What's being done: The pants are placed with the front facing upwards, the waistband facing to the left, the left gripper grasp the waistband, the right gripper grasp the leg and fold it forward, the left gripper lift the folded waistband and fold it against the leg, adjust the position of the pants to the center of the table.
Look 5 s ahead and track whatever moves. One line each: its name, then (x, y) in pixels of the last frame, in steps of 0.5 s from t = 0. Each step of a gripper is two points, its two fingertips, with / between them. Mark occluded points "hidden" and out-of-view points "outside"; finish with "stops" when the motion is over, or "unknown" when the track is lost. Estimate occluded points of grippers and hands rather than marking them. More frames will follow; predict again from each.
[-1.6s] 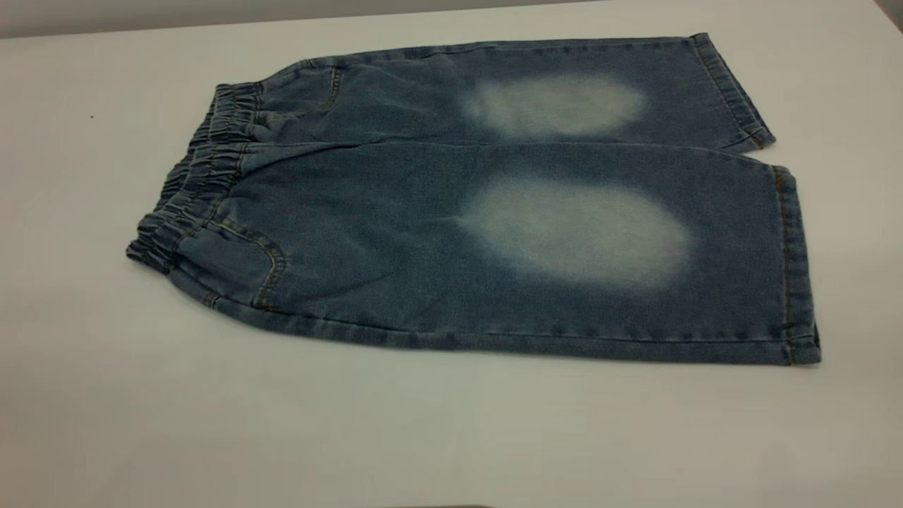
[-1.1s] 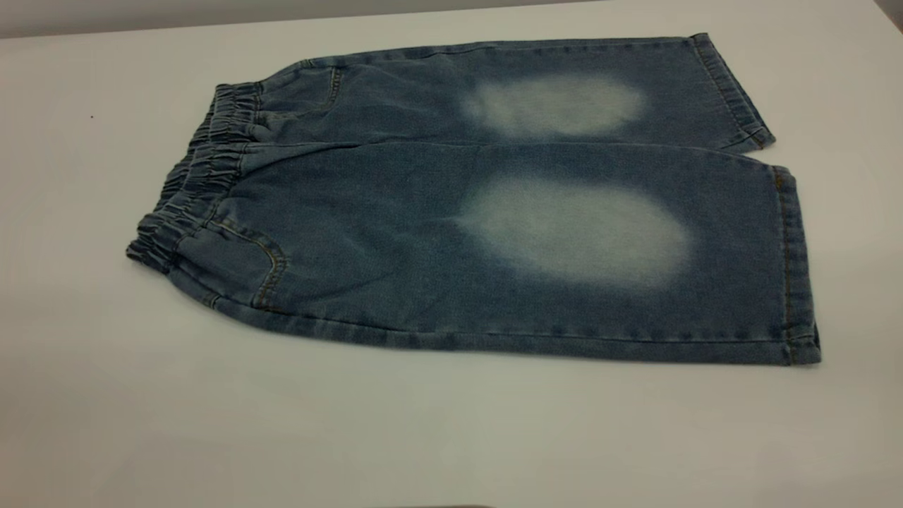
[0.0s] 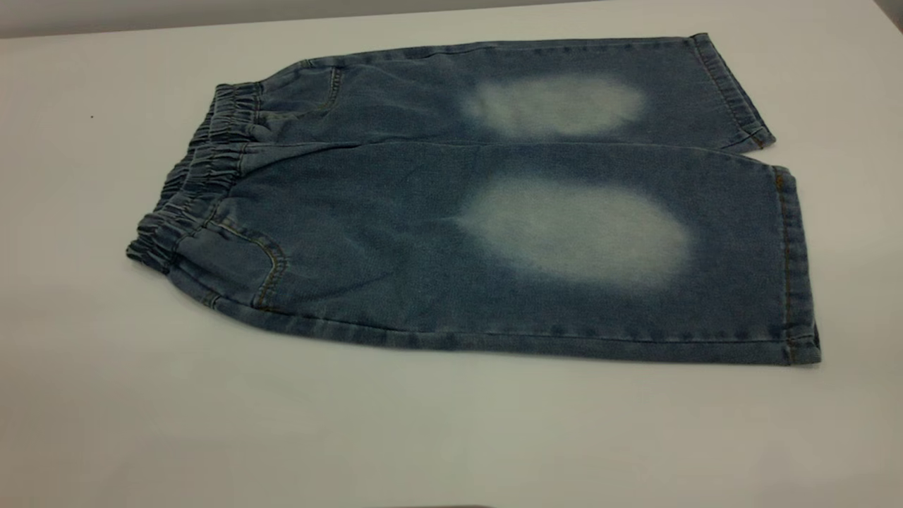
robot's left gripper: outside outside outside (9, 200)/(80, 183) (71, 228)/(134, 219) (92, 257)/(152, 249) (117, 255)/(172, 248) (155, 257)/(170, 255) (157, 235)/(161, 234) stops
robot's right gripper: outside outside outside outside outside outside outside outside (815, 147)/(882, 153) (728, 333)/(788, 322) (733, 363)/(790, 348)

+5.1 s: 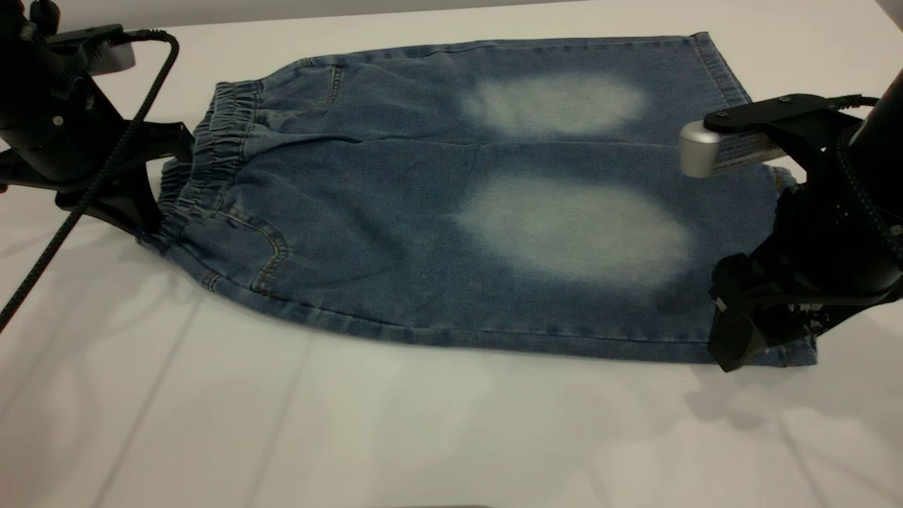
blue denim pants: (487, 199) (487, 199) (487, 198) (487, 198) (477, 188) (463, 157) (464, 133) (466, 123) (469, 112) (475, 101) (477, 97)
robot's left gripper: (157, 232)/(161, 232) (157, 232)/(161, 232) (157, 232)/(161, 232) (157, 232)/(161, 232) (151, 223)/(155, 222) (134, 147)/(138, 147) (166, 77)/(170, 76) (176, 12)/(180, 12) (204, 7)/(208, 6) outside (235, 10)/(239, 9)
robot's right gripper: (733, 361)/(789, 345) (741, 371)/(796, 353) (754, 368)/(810, 354) (773, 357)/(785, 355) (777, 313)/(781, 313) (728, 136)/(731, 135) (768, 84)/(771, 84) (723, 79)/(726, 79) (715, 46)/(718, 46) (728, 15)/(731, 15) (737, 22)/(741, 22)

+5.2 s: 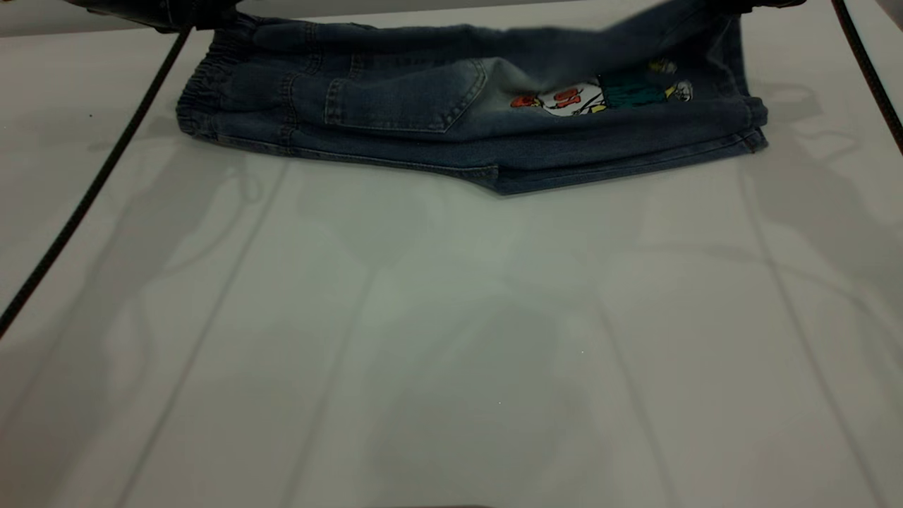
blue denim pants: (477, 97) (477, 102) (477, 102) (481, 101) (493, 100) (493, 99) (483, 97) (465, 104) (454, 107) (467, 107) (503, 111)
robot's left gripper: (237, 5)/(249, 4) (200, 20)/(252, 18) (116, 43)/(171, 37) (189, 103)/(236, 94) (218, 112)/(259, 102) (241, 101)/(244, 100) (224, 22)/(227, 21) outside outside outside outside
robot's right gripper: (733, 19)/(748, 18) (686, 37)/(748, 37) (601, 37)/(656, 39) (556, 52)/(611, 50) (556, 53)/(610, 51) (540, 33)/(593, 30) (424, 30)/(473, 24) (395, 140)/(438, 134) (311, 104)/(355, 110) (565, 34)/(608, 36) (717, 16)/(769, 19)

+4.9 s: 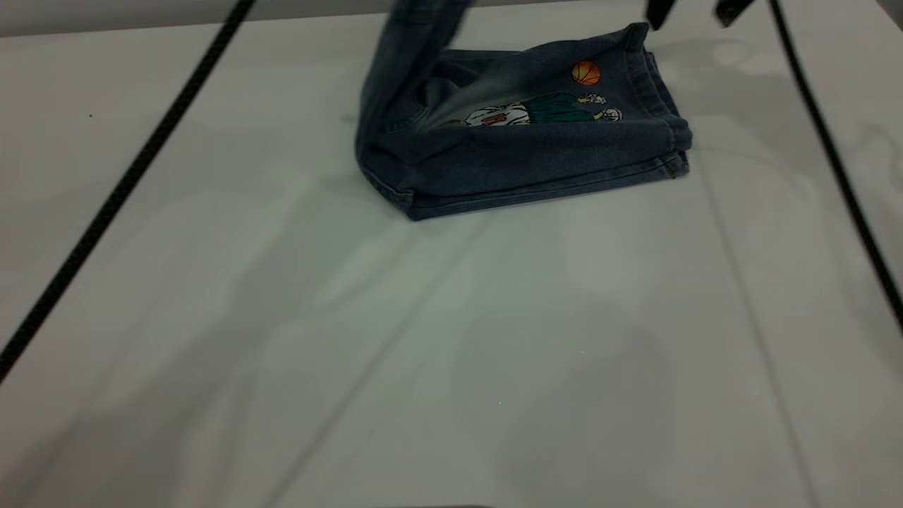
blue denim pants: (495, 110) (528, 113) (533, 113) (536, 113) (536, 113) (535, 120) (532, 135) (515, 154) (481, 177) (447, 200) (443, 203)
robot's left gripper: outside outside outside/(689, 10) outside outside (542, 61)/(584, 79) (541, 116)/(581, 136) (511, 161)/(549, 181) (427, 196)/(457, 223) (465, 63)/(501, 87) outside
robot's right gripper: (687, 28)/(737, 29) outside outside outside outside outside outside outside outside outside outside

